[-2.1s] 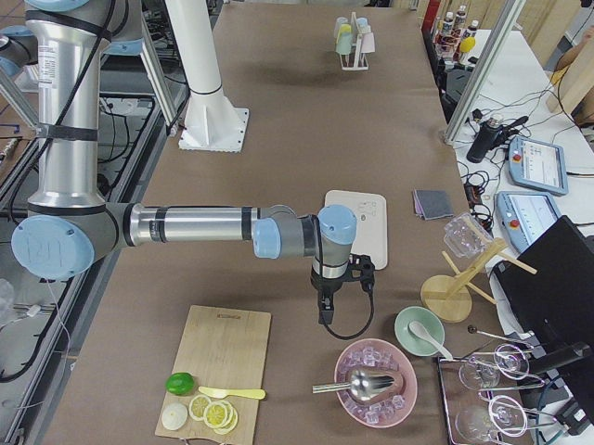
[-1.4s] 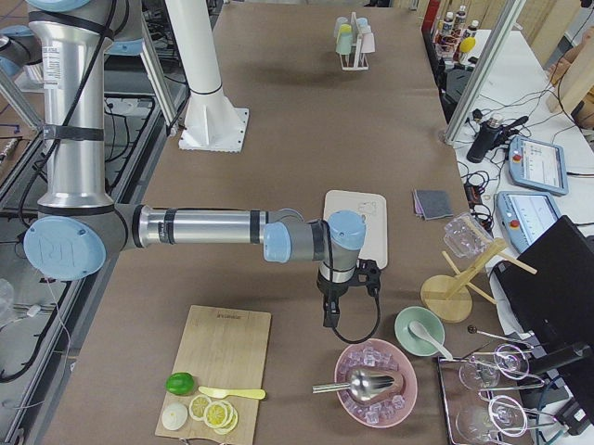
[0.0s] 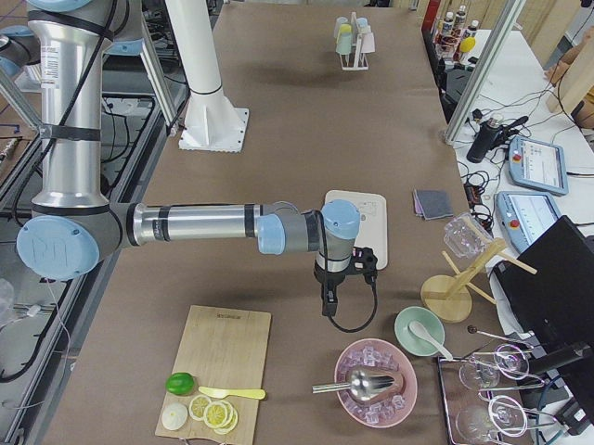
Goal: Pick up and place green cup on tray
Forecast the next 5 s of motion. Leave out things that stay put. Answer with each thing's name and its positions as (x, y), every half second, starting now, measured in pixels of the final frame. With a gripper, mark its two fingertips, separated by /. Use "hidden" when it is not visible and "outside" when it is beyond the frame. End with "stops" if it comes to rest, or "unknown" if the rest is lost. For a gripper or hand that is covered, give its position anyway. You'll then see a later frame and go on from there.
robot's left gripper: outside outside outside outside outside outside outside outside/(303, 5) outside/(302, 2) (317, 3)/(299, 11) (320, 28)/(301, 33)
robot's right gripper: (324, 283)/(326, 313) (333, 274)/(336, 304) (348, 255)/(349, 285) (365, 254)/(365, 284) (371, 257)/(369, 284) (372, 248)/(370, 274) (366, 246)/(364, 270) (355, 256)/(354, 276) (354, 257)/(354, 267) stops

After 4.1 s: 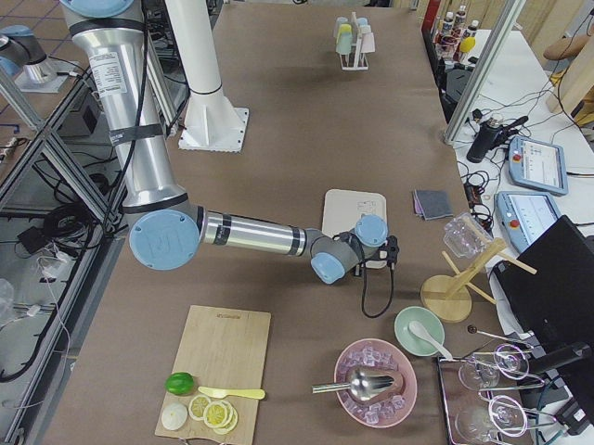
cream rectangular tray: (355, 228) (355, 227) (355, 224) (358, 200) (362, 177) (356, 154) (345, 131) (341, 127) (341, 131) stops
robot's left gripper: outside/(303, 3) (316, 10)/(298, 16) (320, 33)/(302, 37) (322, 40)/(305, 42) (322, 47)/(307, 46) (324, 54)/(310, 51) (331, 57)/(318, 52) (339, 49)/(327, 44) (340, 47)/(329, 42) (339, 52)/(328, 46) (338, 52)/(328, 45)
robot's right gripper: (354, 256)/(354, 266) (353, 257)/(353, 266) (352, 261)/(352, 263) (353, 258)/(353, 259) (362, 222)/(362, 223) (359, 177)/(359, 178) (347, 150)/(347, 151) (343, 148)/(343, 149) (343, 156)/(344, 157) (343, 161)/(344, 164) (359, 157)/(359, 173)

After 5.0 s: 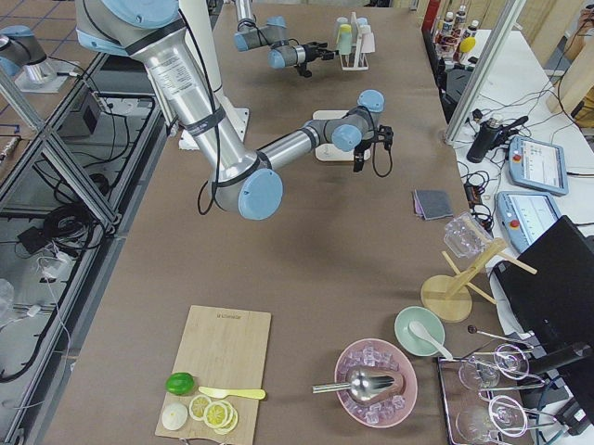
robot's left gripper: (339, 52)/(328, 45) (338, 52)/(327, 44) (338, 52)/(327, 44) (340, 49)/(329, 41) (343, 49)/(331, 42) (346, 47)/(335, 40) (351, 48)/(338, 41) (352, 48)/(339, 41) (353, 47)/(341, 39) stops
robot's right gripper: (357, 157)/(358, 172) (371, 194)/(372, 217) (347, 259)/(348, 288) (331, 284)/(326, 316) (334, 289)/(328, 321) (339, 286)/(336, 317) (337, 284)/(334, 315) (337, 283)/(334, 314) (336, 284)/(333, 315) (341, 275)/(338, 306) (334, 274)/(328, 307)

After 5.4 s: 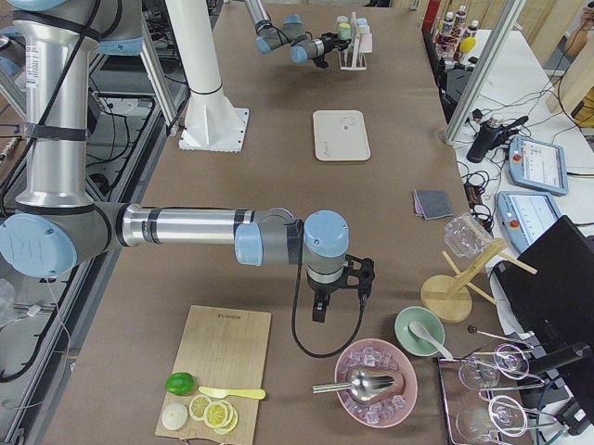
green cup: (343, 38) (344, 35) (344, 34) (344, 31) (345, 27) (345, 23) (346, 22) (342, 32) (336, 46) (327, 57) (318, 72)
robot's left gripper: (351, 41)/(342, 36) (350, 39)/(342, 34) (351, 38)/(343, 32) (351, 36)/(343, 30) (350, 31)/(342, 25) (351, 26)/(343, 21) (352, 27)/(345, 23) (351, 30)/(344, 29) (346, 40)/(339, 43) (336, 54)/(328, 61) (329, 67)/(320, 77)
robot's right gripper: (328, 281)/(322, 314) (317, 291)/(312, 324) (314, 303)/(310, 336) (309, 308)/(303, 341) (308, 308)/(302, 341) (308, 305)/(302, 338) (308, 302)/(302, 335) (305, 304)/(298, 337) stops

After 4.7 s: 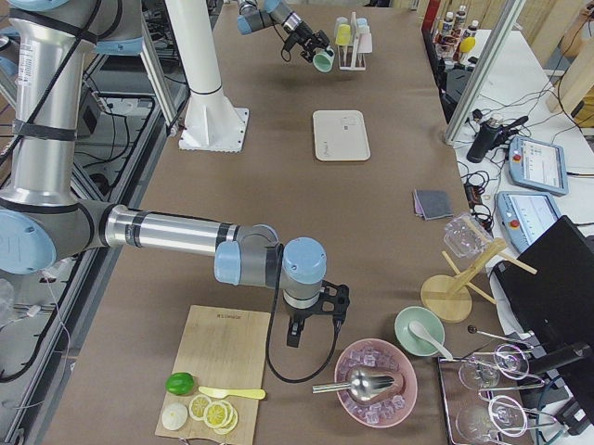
green cup: (323, 60) (315, 78) (307, 96) (307, 106) (314, 109) (321, 112) (328, 114) (335, 115) (342, 116) stops
robot's left gripper: (333, 57)/(325, 65) (325, 76)/(315, 86) (317, 102)/(303, 111) (313, 111)/(299, 118) (313, 113)/(299, 119) (322, 115)/(308, 122) (346, 115)/(333, 123) (354, 116)/(341, 125) (355, 119)/(342, 128) stops

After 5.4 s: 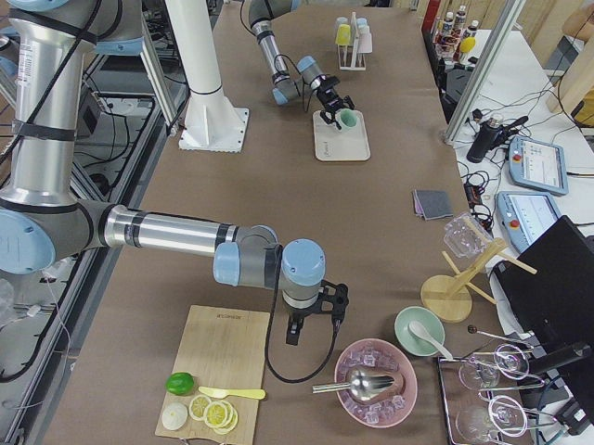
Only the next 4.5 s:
robot's left gripper: (354, 123)/(342, 130) (353, 124)/(341, 131) (354, 123)/(339, 132) (353, 123)/(338, 132) (354, 122)/(337, 132) (362, 120)/(344, 129) (389, 103)/(372, 116) (406, 77)/(390, 93) (402, 53)/(388, 65) (378, 26)/(368, 34)

